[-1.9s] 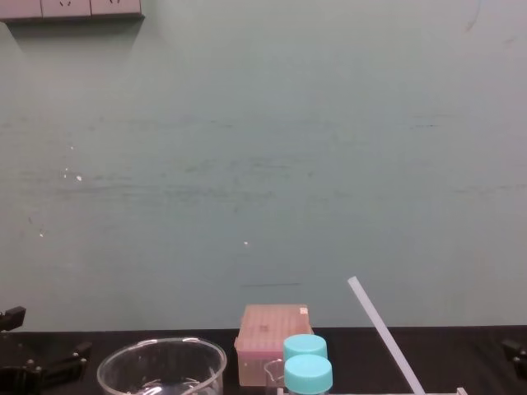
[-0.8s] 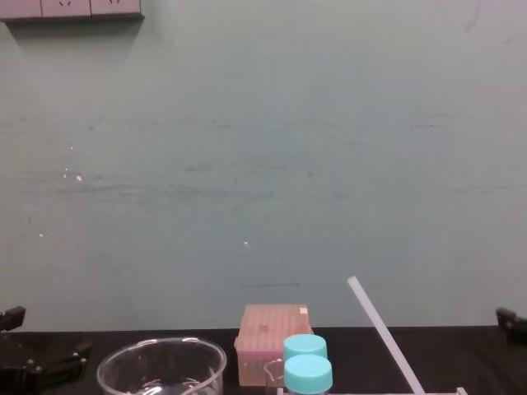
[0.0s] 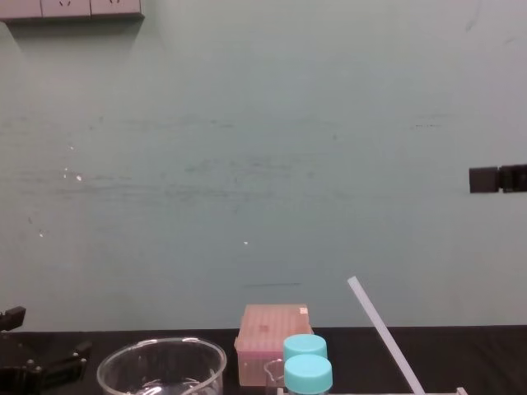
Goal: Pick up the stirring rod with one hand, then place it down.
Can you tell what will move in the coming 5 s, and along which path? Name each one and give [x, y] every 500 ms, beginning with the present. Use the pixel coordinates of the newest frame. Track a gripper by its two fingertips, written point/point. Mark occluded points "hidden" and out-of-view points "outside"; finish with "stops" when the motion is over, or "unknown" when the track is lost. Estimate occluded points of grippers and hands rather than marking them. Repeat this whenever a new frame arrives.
white stirring rod: [413, 383] [413, 383] [413, 383] [413, 383] [413, 383] [413, 383] [413, 383] [414, 383] [414, 373] [414, 326] [414, 279]
right gripper: [473, 180]/[501, 176] [472, 229]/[479, 208] [439, 324]/[443, 285] [400, 351]/[408, 305] [371, 355]/[382, 311] [363, 360]/[376, 316] [364, 356]/[377, 318] [368, 345]/[375, 324] [378, 327]/[380, 319] [385, 272]/[387, 267] [393, 217]/[394, 214]

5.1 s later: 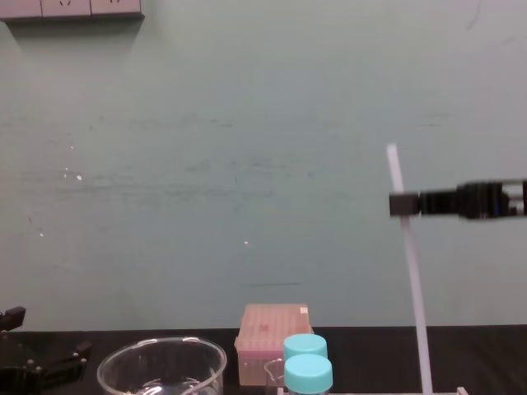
white stirring rod: [414, 270] [401, 207] [388, 143] [381, 128] stops
right gripper: [394, 206]/[395, 203] [386, 144]/[388, 143] [378, 82]/[381, 83] [372, 67]/[375, 68] stops

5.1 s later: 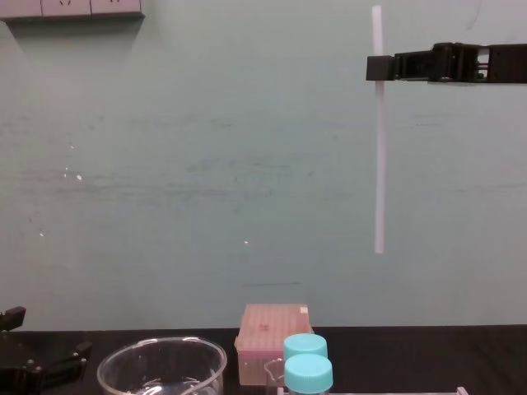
white stirring rod: [380, 129] [380, 129] [438, 124] [484, 216] [474, 253] [464, 290] [456, 321] [450, 342] [449, 358] [448, 369] [447, 375]
right gripper: [371, 68]/[374, 70] [371, 68]/[374, 70] [432, 55]/[431, 58] [474, 146]/[473, 146] [464, 185]/[462, 183] [453, 224]/[452, 220] [443, 258]/[443, 252] [436, 282]/[435, 275] [435, 298]/[435, 291] [433, 311]/[432, 304] [431, 318]/[430, 311]

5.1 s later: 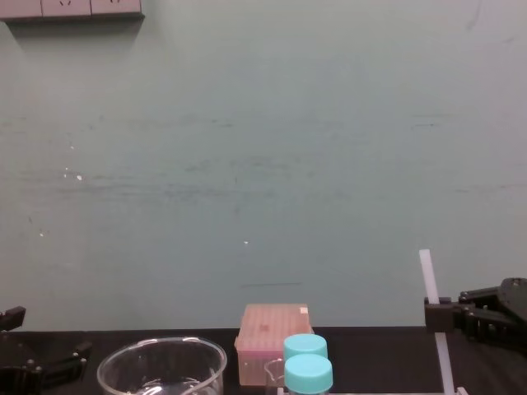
white stirring rod: [446, 376] [440, 380] [433, 384] [428, 383] [434, 386] [439, 389] stops
right gripper: [431, 319]/[429, 312] [428, 324]/[426, 306] [425, 329]/[424, 301] [426, 329]/[423, 292] [413, 181]/[414, 169] [391, 59]/[399, 63] [371, 17]/[386, 18] [370, 0]/[386, 0] [383, 0]/[395, 0] [389, 64]/[410, 61] [406, 181]/[447, 166]

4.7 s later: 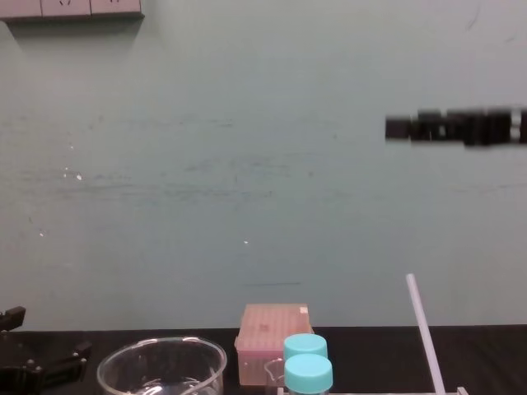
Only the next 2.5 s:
right gripper: [389, 128]/[421, 122] [417, 216]/[465, 196] [432, 236]/[485, 215] stops

